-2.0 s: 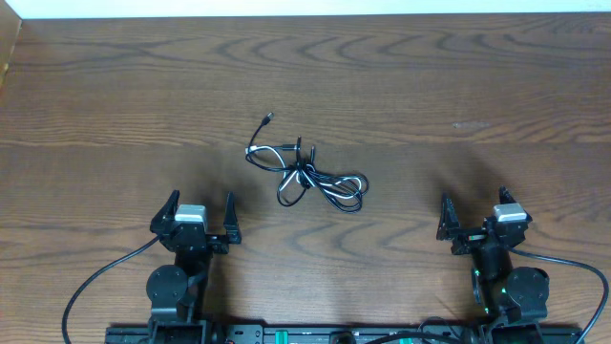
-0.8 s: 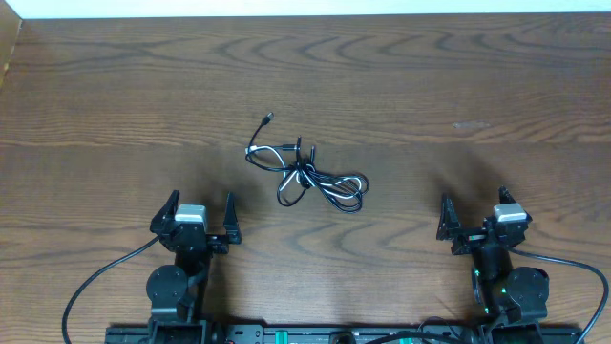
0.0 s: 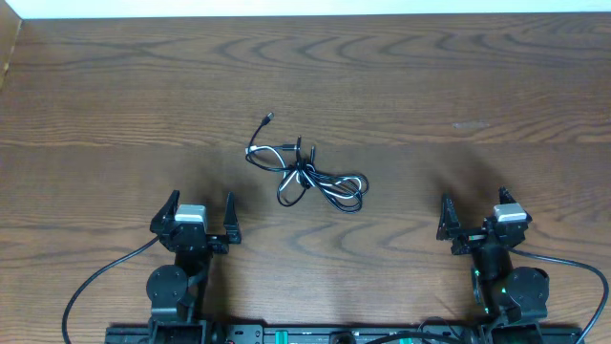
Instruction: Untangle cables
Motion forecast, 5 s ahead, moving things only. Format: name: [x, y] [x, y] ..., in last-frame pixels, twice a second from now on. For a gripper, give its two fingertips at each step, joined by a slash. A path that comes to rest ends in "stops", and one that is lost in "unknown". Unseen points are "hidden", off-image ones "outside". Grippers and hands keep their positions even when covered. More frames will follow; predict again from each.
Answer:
left gripper: [177, 190]/[231, 192] [177, 190]/[231, 192] [177, 190]/[231, 192] [177, 190]/[231, 192] [177, 190]/[231, 192] [177, 190]/[231, 192] [177, 190]/[231, 192] [177, 190]/[231, 192] [177, 190]/[231, 192] [183, 195]/[236, 197] [191, 202]/[242, 204]

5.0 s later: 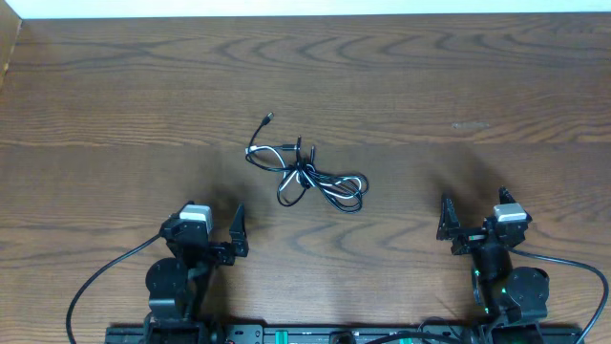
left gripper: [191, 202]/[242, 204] [193, 188]/[249, 190] [205, 157]/[260, 162] [214, 147]/[267, 156] [217, 137]/[261, 144] [218, 125]/[252, 130] [225, 127]/[252, 133] [225, 128]/[252, 134] [225, 129]/[252, 135] [237, 131]/[266, 138] [259, 134]/[300, 143]

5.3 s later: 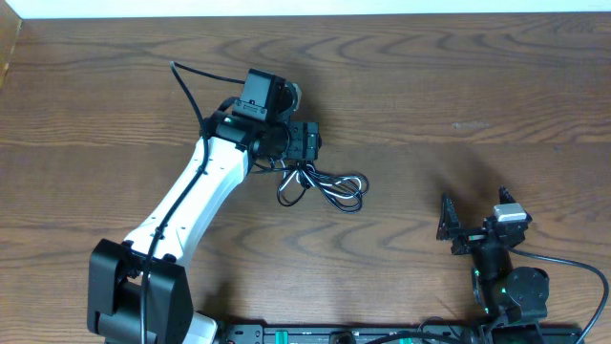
black and white cable bundle: [307, 174] [307, 174] [307, 174] [307, 174] [305, 174] [309, 175] [314, 176] [314, 176] [317, 177] [322, 178] [323, 179]
left gripper: [267, 136]/[320, 144] [260, 139]/[303, 149] [259, 146]/[296, 156] [265, 158]/[298, 169] [267, 165]/[297, 175] [272, 166]/[300, 176] [274, 165]/[302, 174] [269, 161]/[298, 170] [274, 162]/[301, 170] [280, 161]/[308, 169] [278, 157]/[308, 165]

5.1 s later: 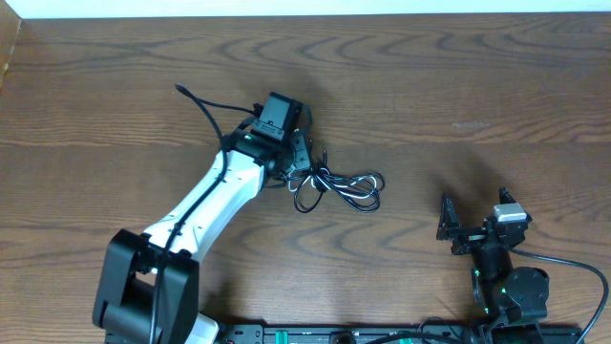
black and white cable bundle: [324, 179] [324, 179] [326, 185] [328, 191] [328, 192] [329, 191] [326, 183] [319, 169] [322, 172] [333, 183] [347, 194]
left gripper: [278, 157]/[307, 164] [291, 164]/[320, 171] [294, 167]/[322, 175] [297, 170]/[325, 179] [292, 168]/[320, 173] [295, 174]/[315, 176] [303, 171]/[312, 174] [299, 161]/[306, 164] [304, 163]/[310, 167] [317, 170]/[320, 174] [333, 177]/[332, 183]
right gripper: [445, 194]/[502, 187] [445, 194]/[502, 187] [445, 194]/[502, 187] [445, 194]/[502, 187] [445, 194]/[502, 187] [445, 194]/[502, 187] [445, 194]/[502, 187] [445, 194]/[502, 187] [438, 196]/[493, 187] [425, 200]/[472, 192] [404, 205]/[432, 200]

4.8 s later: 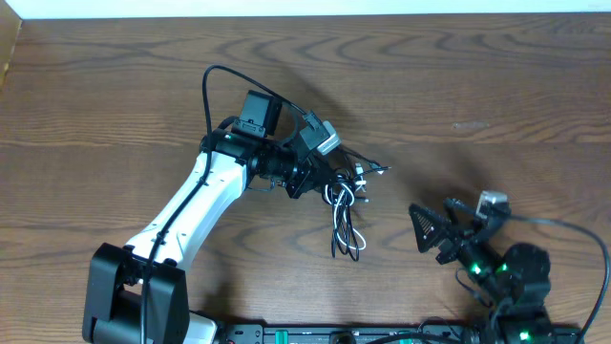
black and white cable bundle: [347, 194] [348, 195] [354, 200] [354, 199] [360, 188] [364, 183] [373, 173] [366, 176] [364, 178] [363, 178] [346, 183]
left gripper: [332, 177]/[331, 183] [335, 177]/[334, 183] [346, 179]/[345, 184] [347, 179]/[346, 184] [347, 180]/[347, 185] [348, 180]/[347, 185] [348, 180]/[347, 185] [343, 173]/[343, 178] [350, 170]/[349, 178] [365, 168]/[360, 181] [354, 176]/[349, 183]
right gripper: [411, 205]/[449, 200] [393, 204]/[406, 200] [361, 207]/[368, 201] [348, 207]/[354, 200] [351, 194]/[355, 188] [355, 194]/[359, 189] [368, 196]/[373, 191] [370, 197]/[379, 190] [384, 175]/[393, 170] [382, 169]/[390, 161] [359, 186]/[370, 172]

